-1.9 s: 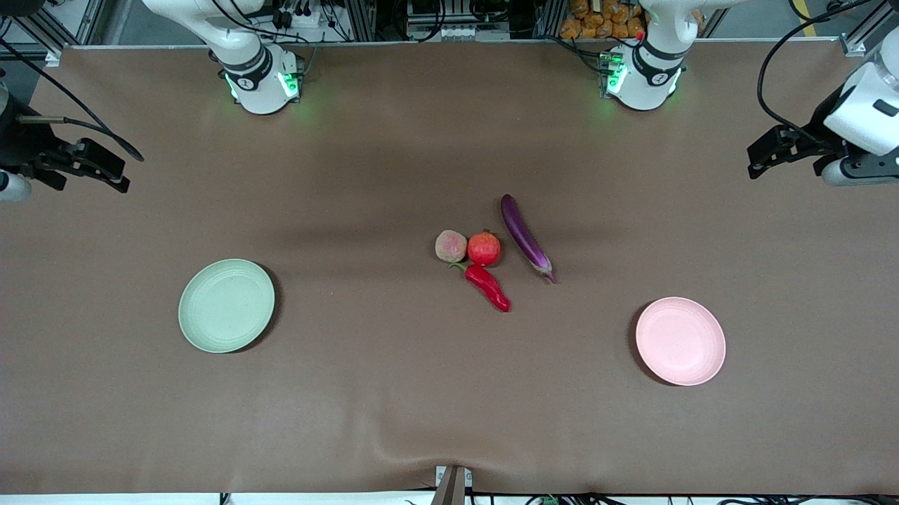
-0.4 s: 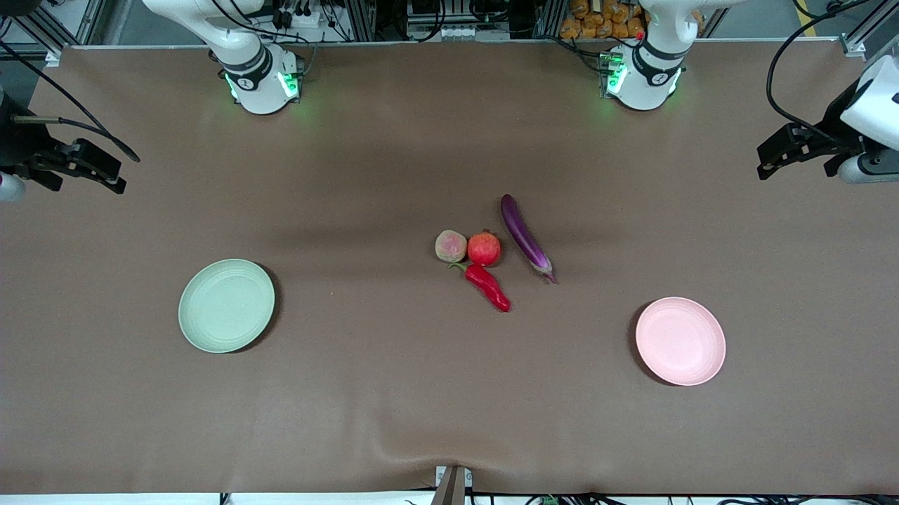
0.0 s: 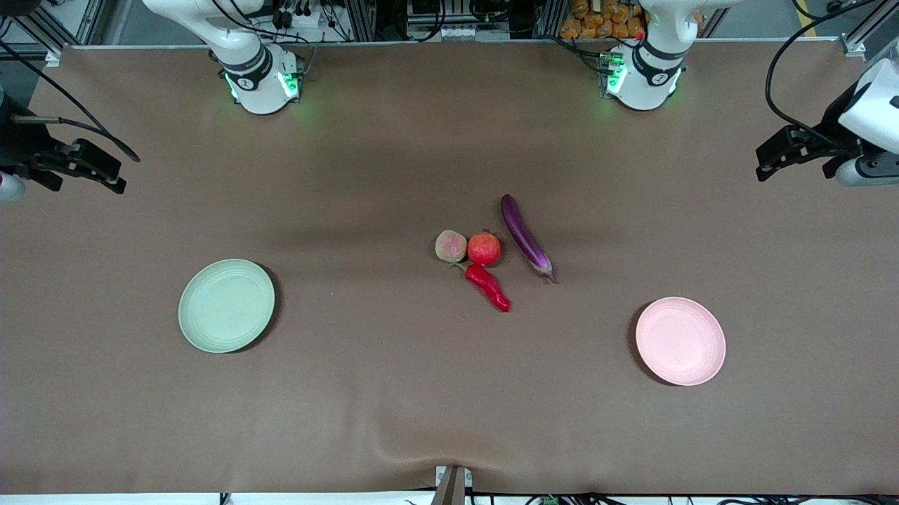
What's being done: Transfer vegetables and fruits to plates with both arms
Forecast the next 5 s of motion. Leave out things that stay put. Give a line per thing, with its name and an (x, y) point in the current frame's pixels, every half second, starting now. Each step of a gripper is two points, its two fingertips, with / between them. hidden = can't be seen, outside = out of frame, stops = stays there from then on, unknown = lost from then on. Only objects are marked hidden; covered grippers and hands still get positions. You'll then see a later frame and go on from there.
purple eggplant: (525, 237) (525, 237) (525, 237) (525, 237) (525, 237) (525, 237) (525, 237) (525, 237) (528, 242) (551, 256) (664, 289)
robot's left gripper: (761, 177)/(821, 174) (758, 177)/(817, 173) (761, 176)/(821, 172) (760, 175)/(820, 171) (701, 199)/(754, 192) (610, 242)/(652, 228) (549, 257)/(583, 239) (527, 258)/(552, 240) (521, 253)/(534, 243) (548, 271)/(558, 262) (662, 304)/(673, 297)
robot's right gripper: (65, 187)/(123, 189) (65, 187)/(123, 189) (65, 187)/(123, 189) (65, 187)/(123, 189) (65, 187)/(124, 189) (66, 187)/(124, 189) (68, 187)/(126, 189) (71, 190)/(129, 191) (82, 198)/(140, 198) (131, 242)/(182, 242) (238, 265)/(280, 275)

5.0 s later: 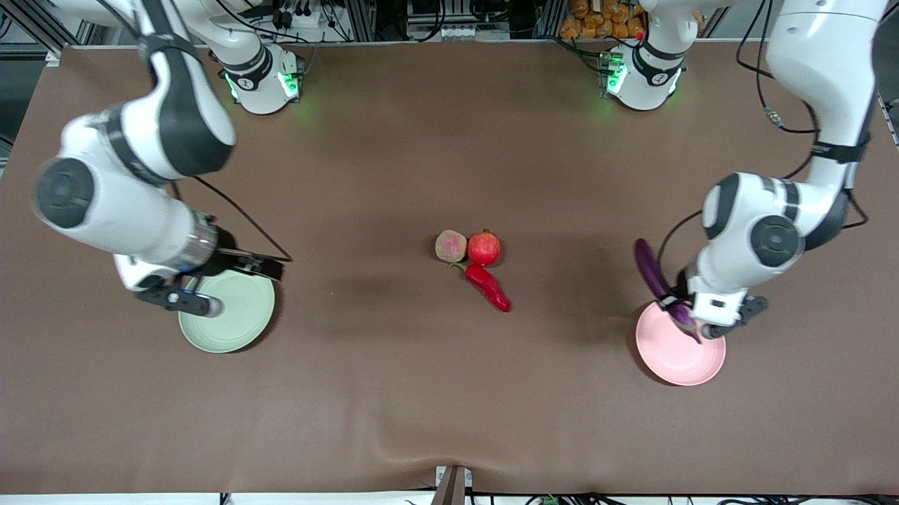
purple eggplant: (663, 289) (713, 305) (706, 312) (700, 319) stops
pale pink peach: (451, 245) (451, 245) (451, 245) (451, 245) (450, 246) (444, 248) (376, 257) (290, 270) (246, 281) (226, 286) hidden
red chili pepper: (485, 286) (485, 286) (485, 286) (485, 286) (485, 286) (485, 286) (485, 286) (488, 292) (498, 313) (545, 342) (622, 345)
robot's left gripper: (660, 304)/(672, 297) (710, 319)/(723, 316) (704, 333)/(717, 330) (694, 333)/(712, 328) (651, 342)/(683, 327) (554, 336)/(583, 316) (496, 320)/(521, 298) (481, 303)/(500, 288) (486, 304)/(495, 298) (546, 358)/(555, 351) (617, 358)/(628, 353)
robot's right gripper: (236, 265)/(278, 275) (366, 258)/(397, 282) (417, 234)/(436, 267) (432, 229)/(445, 262) (443, 223)/(456, 256) (443, 231)/(453, 257) (388, 238)/(406, 264) (254, 265)/(283, 283) (203, 285)/(232, 292) (209, 281)/(242, 290) (273, 275)/(307, 295)

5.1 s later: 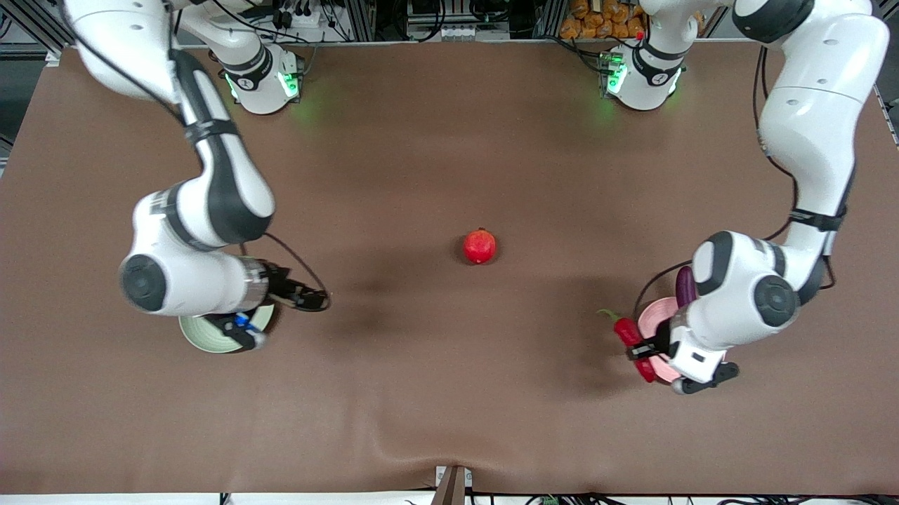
red pomegranate: (480, 247) (480, 247) (480, 247) (477, 250) (443, 264) (328, 302) (246, 316) (234, 322) stops
red chili pepper: (632, 345) (698, 333) (691, 334) (672, 336) (657, 337) stops
robot's left gripper: (630, 356)/(641, 352) (696, 338)/(706, 337) (686, 338)/(697, 337) (676, 340)/(704, 337) (680, 346)/(715, 342) (720, 339)/(762, 334) (783, 302)/(837, 296) (790, 231)/(850, 224) (777, 183)/(838, 177) (769, 161)/(829, 155) (780, 153)/(840, 146)
robot's right gripper: (290, 273)/(324, 294) (421, 252)/(451, 276) (459, 231)/(486, 254) (463, 240)/(489, 262) (440, 256)/(462, 277) (299, 305)/(329, 323) (218, 322)/(249, 333) (209, 321)/(242, 332) (193, 332)/(227, 345) (122, 307)/(163, 321) (40, 219)/(96, 223)

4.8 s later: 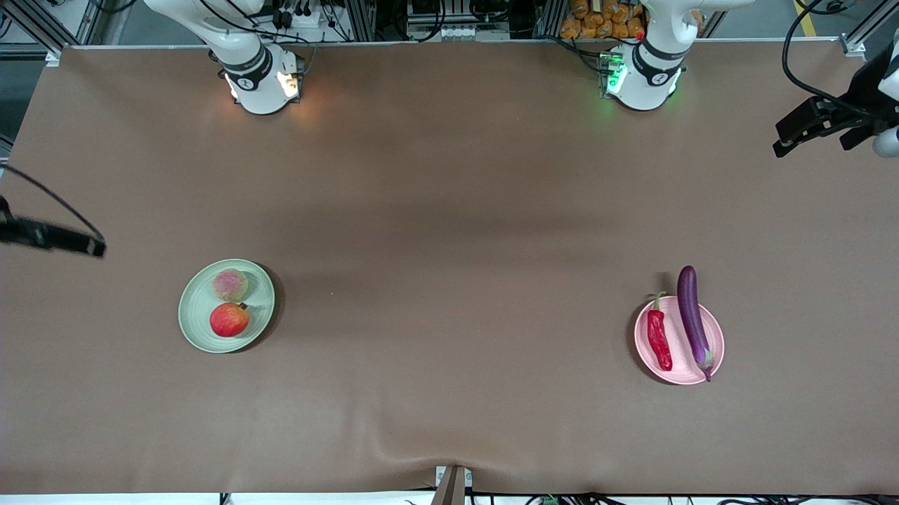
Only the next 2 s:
robot's left gripper: (778, 153)/(839, 146) (785, 154)/(845, 145) (787, 153)/(848, 144) (785, 145)/(845, 136) (802, 142)/(862, 132)
robot's right gripper: (53, 242)/(103, 249) (45, 199)/(102, 201) (70, 180)/(126, 179) (51, 193)/(107, 193) (51, 195)/(107, 195)

